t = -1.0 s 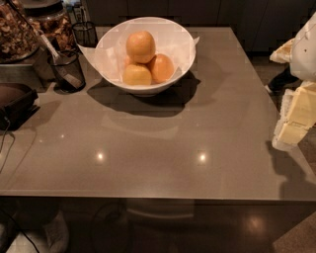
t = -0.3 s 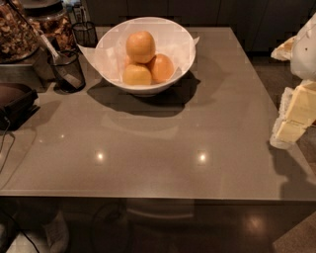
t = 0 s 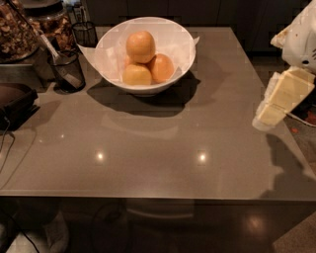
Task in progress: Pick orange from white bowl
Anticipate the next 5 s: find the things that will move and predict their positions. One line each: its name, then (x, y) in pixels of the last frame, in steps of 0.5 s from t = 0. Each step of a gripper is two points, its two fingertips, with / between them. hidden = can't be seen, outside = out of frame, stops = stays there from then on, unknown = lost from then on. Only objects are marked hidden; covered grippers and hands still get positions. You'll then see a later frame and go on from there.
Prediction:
robot gripper with cream fingers: (259, 125)/(272, 43) (240, 100)/(264, 29) (233, 87)/(256, 23) (208, 77)/(236, 23) (186, 60)/(212, 18) (185, 58)/(211, 16) (157, 49)/(186, 13) (155, 50)/(183, 14) (149, 51)/(176, 16) (146, 52)/(171, 18) (144, 55)/(168, 22)

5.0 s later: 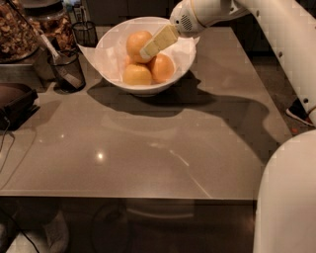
orange: (141, 47) (141, 47) (141, 47) (141, 47) (141, 47) (141, 47) (140, 47) (140, 47) (139, 46) (141, 40) (140, 40)
robot gripper with cream fingers: (144, 55)/(168, 22) (141, 57)/(163, 24) (138, 59)/(157, 27) (136, 61)/(154, 28) (134, 61)/(150, 28) (131, 60)/(145, 28) (130, 59)/(141, 31) (130, 57)/(139, 34) (130, 56)/(138, 34) (130, 50)/(140, 27) (128, 50)/(139, 26)

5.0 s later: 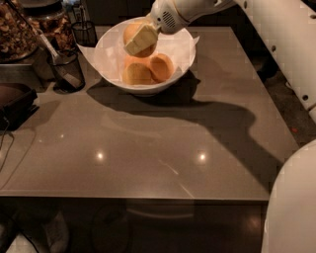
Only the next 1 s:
orange: (140, 40) (147, 41) (154, 43)
robot gripper with cream fingers: (128, 50)/(139, 26) (133, 51)/(145, 27) (137, 53)/(150, 28)

